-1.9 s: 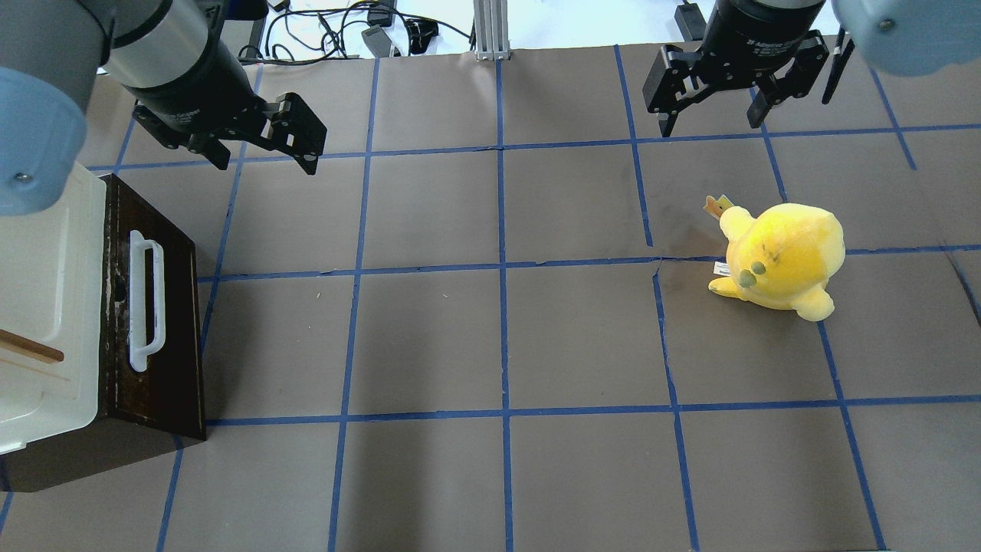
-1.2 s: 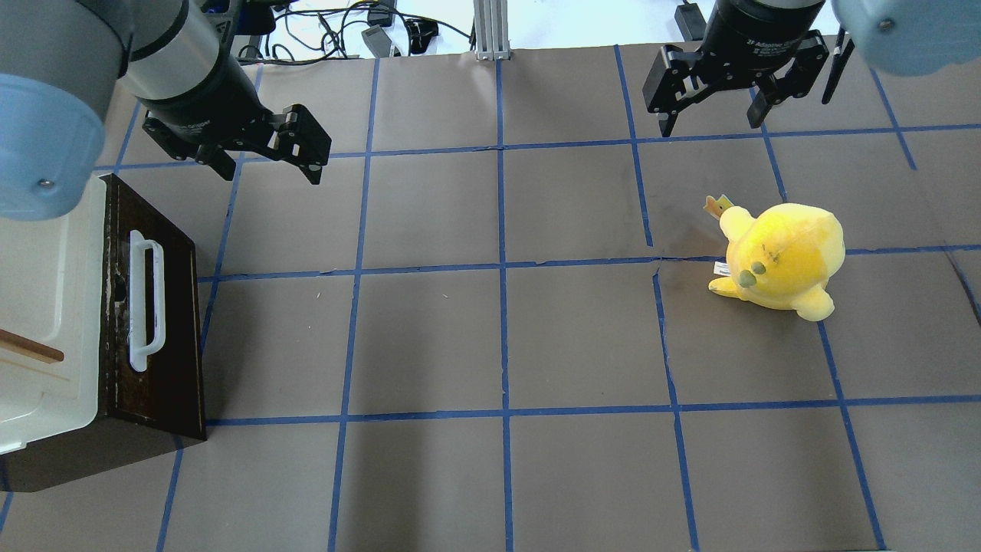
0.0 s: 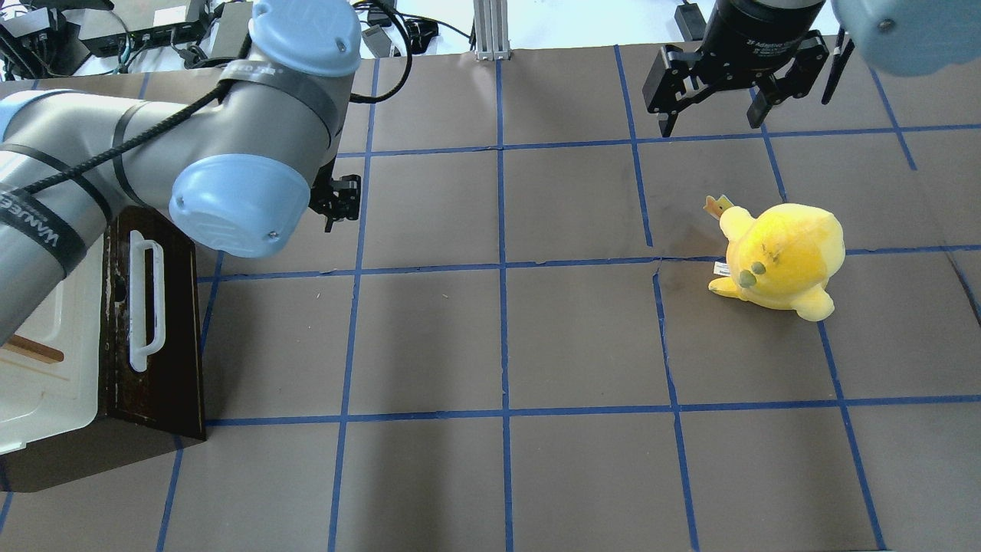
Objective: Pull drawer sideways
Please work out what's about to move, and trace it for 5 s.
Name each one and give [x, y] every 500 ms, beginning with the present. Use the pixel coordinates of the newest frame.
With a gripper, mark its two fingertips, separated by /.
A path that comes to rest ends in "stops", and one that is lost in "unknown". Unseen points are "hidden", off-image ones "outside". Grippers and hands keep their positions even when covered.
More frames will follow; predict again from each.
robot's left gripper: [249, 218]/[322, 225] [217, 255]/[285, 269] [188, 265]/[249, 286] [162, 267]/[217, 295] [149, 273]/[200, 304] [133, 282]/[183, 314] [133, 288]/[175, 315] [135, 294]/[165, 313] [132, 292]/[161, 311] stops

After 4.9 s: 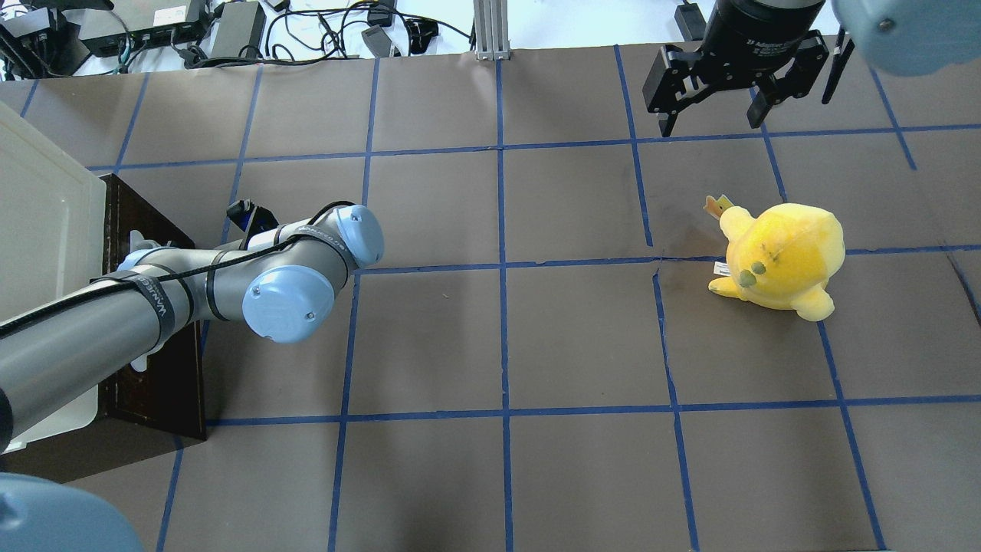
dark wooden drawer with white handle: [89, 308] [89, 308] [89, 308] [89, 308] [89, 308] [89, 308] [89, 308] [95, 305] [101, 304] [109, 304] [121, 303]
robot's left gripper: [135, 294]/[157, 308] [136, 296]/[155, 308] [137, 297]/[154, 308] [138, 297]/[152, 306] [139, 297]/[152, 305] [140, 296]/[152, 304] [141, 296]/[153, 304] [144, 294]/[156, 301] [155, 286]/[167, 294] [162, 288]/[174, 296] [178, 288]/[190, 296]

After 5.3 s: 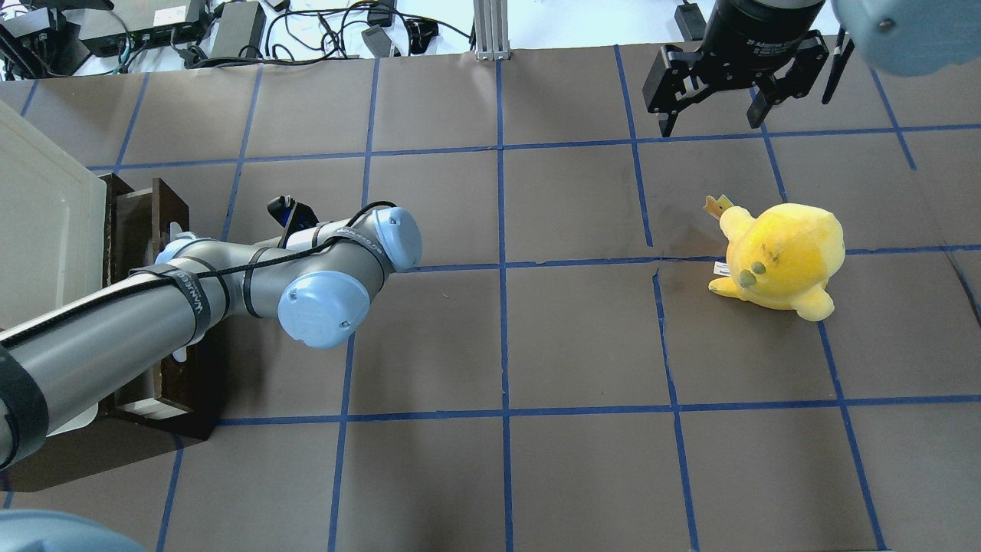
dark wooden drawer with white handle: [127, 302] [134, 298] [140, 297] [148, 296] [151, 295] [155, 295] stops
robot's left gripper: [181, 287]/[193, 295] [188, 279]/[200, 287] [195, 278]/[206, 286] [201, 276]/[213, 284] [204, 275]/[216, 283] [209, 273]/[220, 281] [212, 272]/[223, 280] [206, 263]/[238, 285] [227, 238]/[277, 271] [269, 224]/[334, 249] [280, 214]/[357, 221]

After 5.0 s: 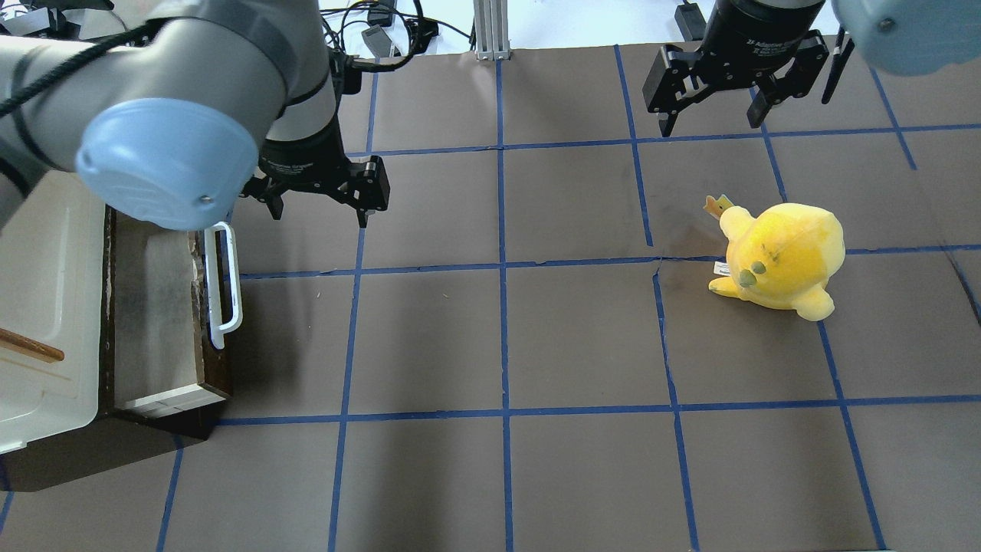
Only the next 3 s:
robot's left gripper: [281, 215]/[357, 221] [228, 193]/[308, 187] [212, 189]/[294, 185] [205, 191]/[289, 187] [209, 183]/[291, 182] [223, 178]/[302, 177] [221, 177]/[301, 176]

